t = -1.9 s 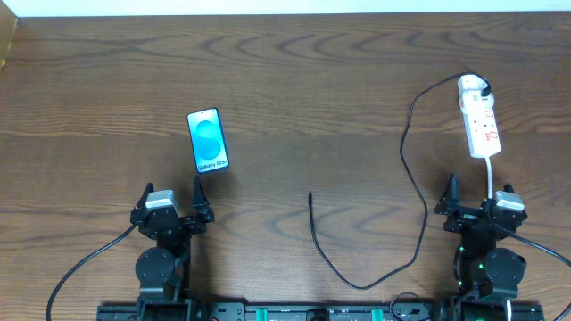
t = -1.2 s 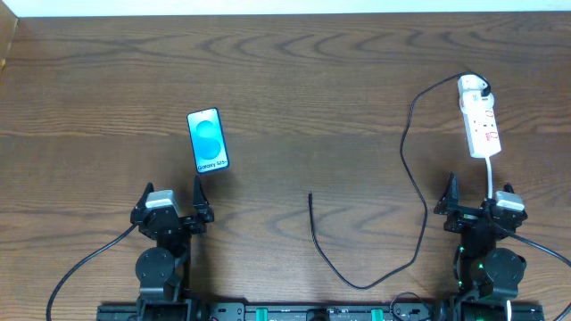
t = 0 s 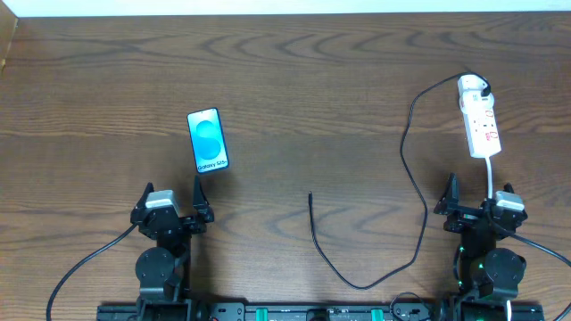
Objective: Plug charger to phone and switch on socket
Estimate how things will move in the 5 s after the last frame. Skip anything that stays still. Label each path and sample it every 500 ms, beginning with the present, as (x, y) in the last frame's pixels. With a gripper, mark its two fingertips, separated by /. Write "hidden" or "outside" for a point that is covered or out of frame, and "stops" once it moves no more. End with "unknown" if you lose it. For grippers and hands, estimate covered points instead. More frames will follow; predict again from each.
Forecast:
robot's left gripper: (155, 185)/(197, 178) (155, 185)/(197, 178) (155, 185)/(197, 178) (155, 185)/(197, 178) (155, 185)/(197, 178) (155, 185)/(197, 178) (156, 185)/(197, 178) (161, 186)/(203, 181) (147, 163)/(193, 158) (150, 136)/(195, 130) (151, 119)/(196, 113)

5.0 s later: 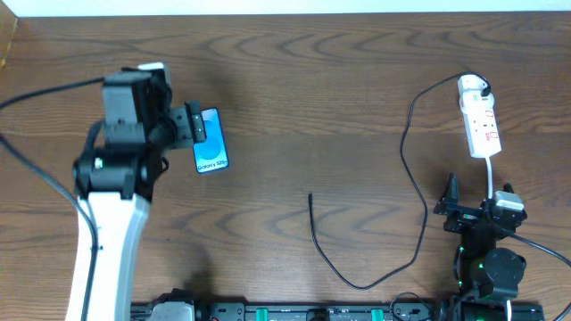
robot's left gripper: (151, 119)/(196, 113) (167, 134)/(208, 127) (181, 146)/(214, 139) (177, 146)/(218, 137) (184, 146)/(223, 137) (187, 143)/(224, 132) (186, 145)/(223, 134) (186, 143)/(223, 132) stops

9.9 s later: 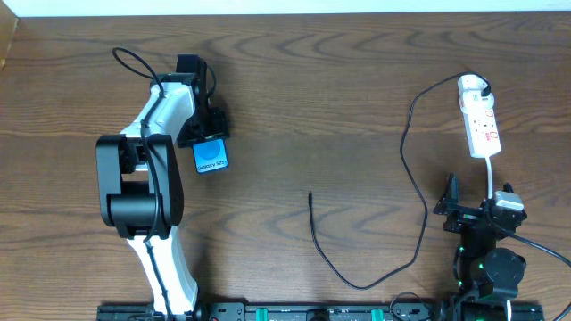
blue-screen smartphone: (208, 140) (207, 145) (204, 141) (234, 136) (254, 128) (270, 119) (279, 113) stops
robot's left gripper: (195, 145)/(221, 139) (194, 148)/(221, 142) (191, 145)/(218, 139) (218, 137)/(243, 126) (264, 129)/(276, 104) (276, 124)/(280, 92) stops

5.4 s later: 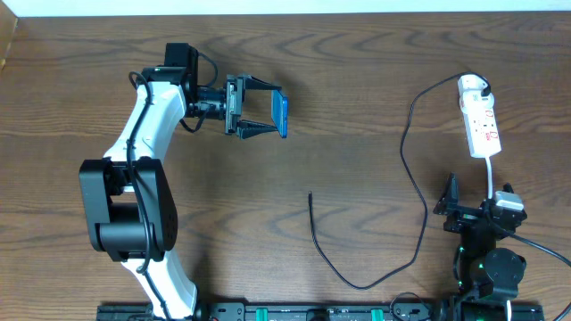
blue-screen smartphone: (279, 113) (279, 113) (279, 112) (279, 111) (279, 110) (279, 110) (276, 105) (266, 81) (277, 76) (286, 77) (301, 82)
robot's left gripper: (277, 123)/(280, 90) (277, 123)/(280, 90) (278, 122)/(280, 89) (278, 122)/(280, 89) (278, 120)/(280, 87) (278, 120)/(280, 87) (272, 113)/(277, 82) (266, 93)/(268, 62) (277, 86)/(280, 55) (287, 89)/(292, 59) (298, 93)/(304, 63)
robot's right gripper: (452, 175)/(503, 184) (452, 175)/(503, 184) (452, 175)/(503, 184) (452, 175)/(503, 184) (452, 175)/(503, 184) (456, 169)/(509, 175) (456, 124)/(514, 121) (420, 57)/(462, 41) (393, 64)/(414, 52) (344, 83)/(365, 75) (326, 97)/(349, 92)

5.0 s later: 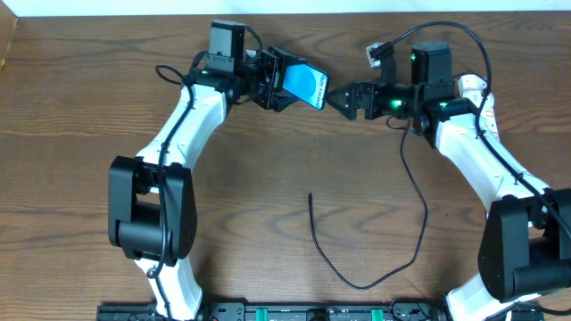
blue-screen smartphone: (301, 82) (312, 85) (323, 90) (326, 92) (326, 92) (330, 90) (345, 76) (351, 48) (345, 39) (336, 41) (327, 44)
robot's left gripper: (298, 93)/(304, 63) (308, 97)/(315, 67) (317, 102)/(325, 72) (320, 103)/(328, 73) (320, 103)/(328, 73) (320, 104)/(329, 72) (329, 75)/(339, 38) (328, 74)/(338, 36) (311, 62)/(320, 22) (310, 48)/(316, 7) (313, 50)/(317, 7)
robot's right gripper: (326, 97)/(349, 92) (321, 99)/(345, 92) (317, 100)/(340, 94) (321, 99)/(334, 95) (325, 98)/(329, 97) (329, 97)/(329, 97) (353, 79)/(353, 79) (357, 52)/(357, 52) (351, 42)/(351, 42) (341, 46)/(341, 46) (331, 50)/(331, 50)

